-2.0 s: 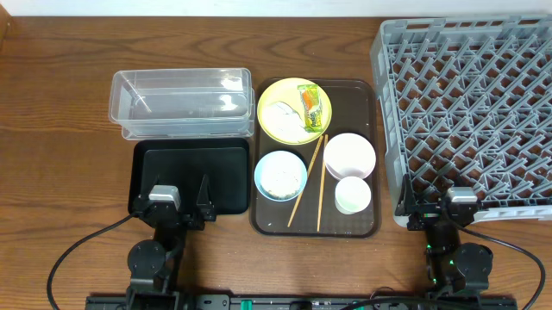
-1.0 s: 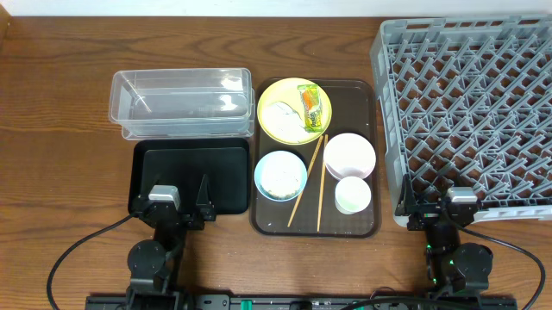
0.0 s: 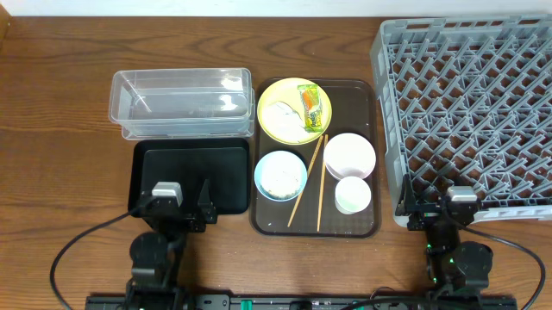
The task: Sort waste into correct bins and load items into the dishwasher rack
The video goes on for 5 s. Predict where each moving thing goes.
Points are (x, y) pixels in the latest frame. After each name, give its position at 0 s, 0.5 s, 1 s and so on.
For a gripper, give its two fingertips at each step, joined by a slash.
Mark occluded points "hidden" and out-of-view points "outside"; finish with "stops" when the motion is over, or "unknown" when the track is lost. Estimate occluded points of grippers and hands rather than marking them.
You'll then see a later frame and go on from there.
crumpled white napkin: (284, 121) (284, 121) (284, 121) (285, 120) (287, 119) (289, 118) hidden hidden (206, 107) (209, 108) (210, 108)
robot's left gripper: (163, 178)/(207, 180) (163, 167)/(208, 167) (175, 148)/(219, 147) (231, 85)/(273, 91) (269, 104)/(304, 112) (281, 120)/(290, 122) (255, 78)/(262, 79) (211, 74)/(242, 73) (278, 107)/(305, 100) (303, 122)/(324, 115) (311, 121)/(312, 121)
robot's right gripper: (407, 176)/(454, 176) (416, 151)/(465, 153) (414, 143)/(463, 145) stops

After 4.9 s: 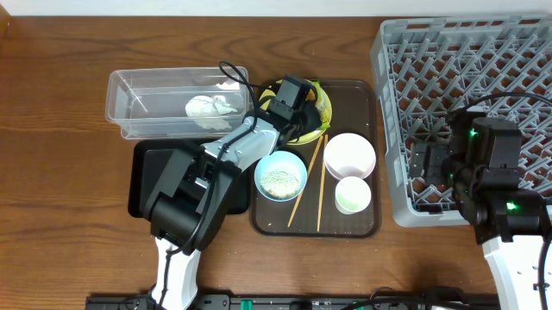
green and orange snack wrapper: (319, 105) (284, 69) (200, 103) stops
light blue bowl: (280, 176) (280, 176) (280, 176) (280, 176) (280, 176) (279, 172) (267, 168) (245, 165) (225, 164) (217, 164) (213, 163)
rice leftovers: (280, 180) (280, 180) (280, 180) (280, 180) (280, 180) (279, 178) (266, 176) (237, 176) (209, 182) (203, 189) (204, 189)
robot's left gripper: (313, 119)/(314, 118) (274, 90)/(275, 89) (193, 106)/(212, 90) (233, 117)/(261, 118) (291, 162)/(314, 171) (301, 178)/(307, 180) (300, 177)/(301, 177) (259, 152)/(259, 152) (221, 153)/(221, 153) (210, 147)/(209, 146) (202, 145)/(202, 144)

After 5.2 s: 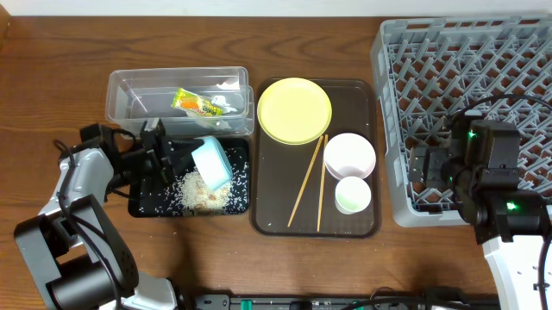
light blue bowl: (212, 163) (231, 161) (250, 159) (290, 150) (292, 166) (285, 171) stops
white cup: (352, 195) (352, 195) (352, 195) (352, 195) (352, 195) (351, 196) (342, 185) (317, 121) (333, 119) (338, 124) (337, 122)
wooden chopstick: (305, 181) (305, 181) (305, 181) (306, 181) (310, 183) (316, 184) stops
robot's left gripper: (201, 143)/(201, 142) (200, 138)/(199, 138) (257, 157)/(257, 157) (304, 173)/(306, 174) (305, 163)/(322, 172) (326, 174)/(342, 184) (336, 190)/(337, 191) (291, 106)/(292, 106) (319, 129)/(320, 128) stops
robot's right gripper: (413, 151)/(462, 153) (413, 152)/(462, 153) (413, 151)/(462, 153) (413, 152)/(462, 153) (413, 152)/(462, 153) (413, 152)/(462, 153) (413, 152)/(462, 154) (382, 134)/(424, 129) (335, 137)/(348, 110) (335, 143)/(342, 117) (336, 140)/(341, 115)

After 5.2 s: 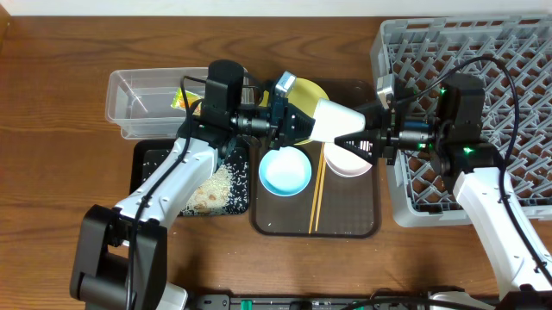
white cup: (337, 121) (379, 100) (422, 79) (457, 129) (474, 161) (467, 164) stops
robot's left gripper: (323, 131)/(324, 129) (290, 140)/(303, 134) (219, 136)/(242, 133) (208, 137)/(232, 134) stops
robot's right gripper: (336, 138)/(341, 117) (349, 131)/(365, 120) (416, 93)/(445, 91) (477, 146)/(506, 157) (462, 157)/(488, 167) (452, 158)/(485, 171) (408, 114)/(438, 118) (351, 139)/(375, 135) (368, 152)/(370, 151) (391, 118)/(391, 118) (479, 11)/(479, 11)

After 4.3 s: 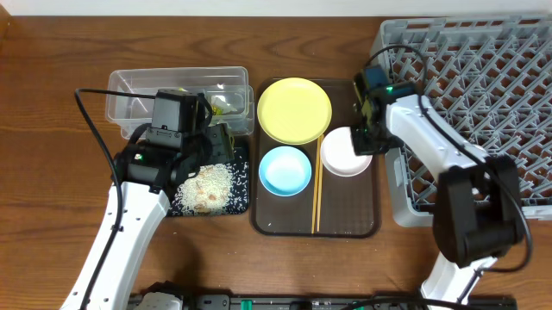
light blue bowl: (285, 171) (285, 171) (285, 171) (285, 171) (285, 171) (285, 171) (285, 171) (350, 111) (431, 37) hidden (495, 42)
pale pink bowl: (346, 152) hidden hidden (446, 24) (433, 34) hidden (405, 67) stops
robot's left gripper: (207, 140)/(232, 137) (207, 140)/(232, 137) (207, 140)/(232, 137) (207, 140)/(232, 137) (207, 140)/(232, 137) (207, 141)/(231, 138) (169, 162)/(195, 155) stops
robot's right gripper: (371, 150)/(371, 150) (450, 40)/(450, 40) (483, 2)/(483, 2) (460, 34)/(460, 34) (438, 53)/(438, 53) (392, 80)/(417, 77) (311, 146)/(329, 140) (310, 166)/(310, 166) (458, 20)/(458, 20) (535, 18)/(535, 18) (510, 45)/(510, 45)

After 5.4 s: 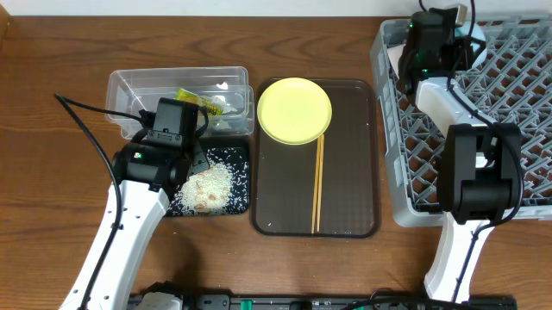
light blue bowl: (469, 45) (455, 60) hidden (448, 65) stops
wooden chopstick: (320, 183) (320, 183) (320, 183) (320, 183) (320, 183) (320, 183) (328, 183) (350, 166) (380, 138) (398, 121) hidden
robot's right gripper: (480, 45)/(485, 45) (446, 70)/(469, 68) (382, 95)/(408, 95) (316, 172)/(337, 167) (321, 184)/(342, 181) (321, 185)/(342, 183) (320, 188)/(342, 187) (334, 190)/(334, 190) (352, 160)/(352, 160) (420, 128)/(420, 128) (395, 127)/(414, 126)

